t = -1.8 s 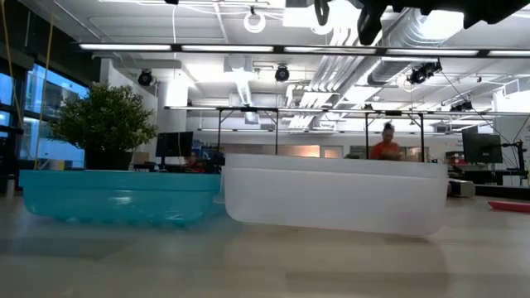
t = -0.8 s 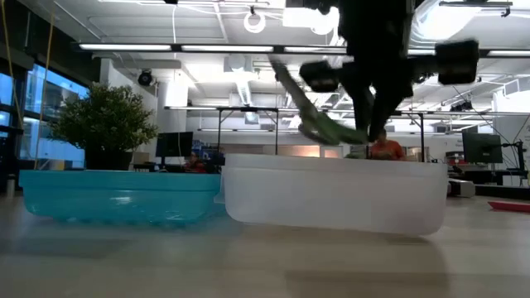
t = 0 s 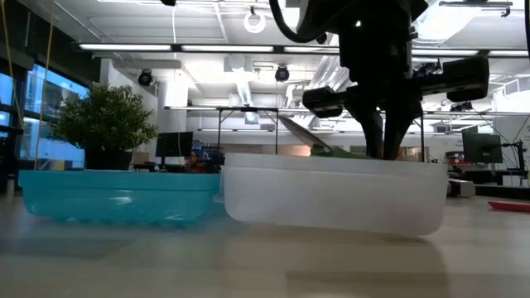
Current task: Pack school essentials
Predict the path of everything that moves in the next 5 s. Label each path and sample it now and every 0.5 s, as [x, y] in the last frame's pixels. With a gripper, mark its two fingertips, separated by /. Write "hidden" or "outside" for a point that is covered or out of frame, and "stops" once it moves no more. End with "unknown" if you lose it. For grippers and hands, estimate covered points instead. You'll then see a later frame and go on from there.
white pencil box with teal lid: [245, 195] [239, 195] [233, 194] stops
robot's right gripper: [383, 168]/[383, 168] [377, 170]/[366, 169] [365, 169]/[355, 168] [350, 159]/[340, 158] [379, 127]/[355, 130] [390, 102]/[386, 111] outside outside/[352, 0] outside/[352, 12] [454, 117]/[462, 128] [516, 149]/outside

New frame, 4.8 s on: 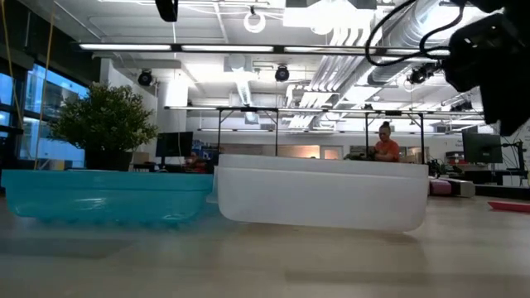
pink eraser: [512, 206] [512, 206] [514, 205] [517, 203] [515, 202] [484, 168] [410, 81] [352, 2] hidden hidden [315, 29]
robot's right gripper: [494, 127]/[508, 137] [480, 168]/[495, 172] [501, 203]/[519, 204] [509, 213]/[527, 212] [521, 213]/[522, 212] [510, 196]/[511, 196] [387, 73]/[388, 73] outside outside outside [304, 13]/[304, 14]

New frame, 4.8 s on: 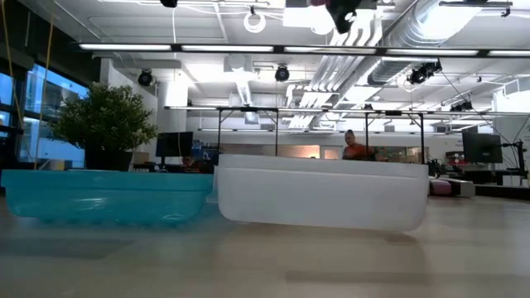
pink eraser: [320, 1] [308, 71] [297, 142] [290, 160] [289, 163] [289, 163] hidden hidden hidden hidden hidden
robot's right gripper: outside [304, 96]/[304, 96] [315, 172]/[315, 172] [313, 186]/[312, 186] [316, 193]/[314, 195] [315, 193]/[309, 197] [311, 188]/[295, 198] [311, 164]/[292, 176] [324, 60]/[310, 75] outside outside

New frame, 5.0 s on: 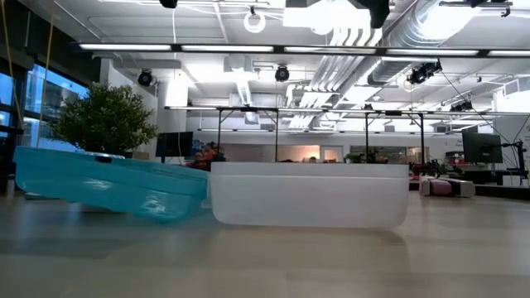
robot's right gripper: outside outside outside [397, 15]/[399, 49] outside outside outside outside outside outside [504, 112]/[517, 118]

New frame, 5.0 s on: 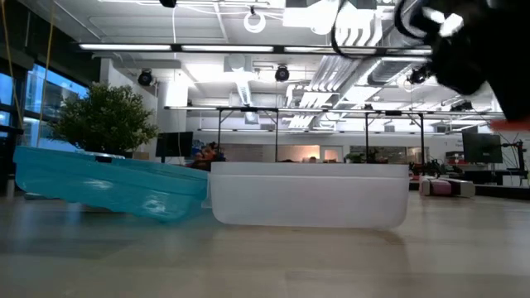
red marker: [518, 125] [353, 7] [333, 5] [317, 3] [316, 19] [321, 92] [323, 133] [320, 168] [304, 210] [308, 210] [312, 209]
robot's right gripper: [517, 123]/outside outside outside outside outside [308, 72]/[311, 80] [314, 142]/[320, 150] [319, 154]/[326, 162] [318, 155]/[338, 176] [320, 59]/[327, 83] outside/[335, 1]

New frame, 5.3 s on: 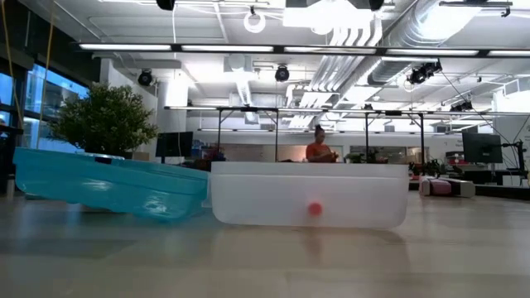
robot's left gripper: outside outside outside outside outside [119, 103]/[130, 94] [58, 152]/[75, 153] [63, 155]/[79, 157] [72, 166]/[86, 168] [82, 177]/[95, 176] [87, 176]/[90, 176]

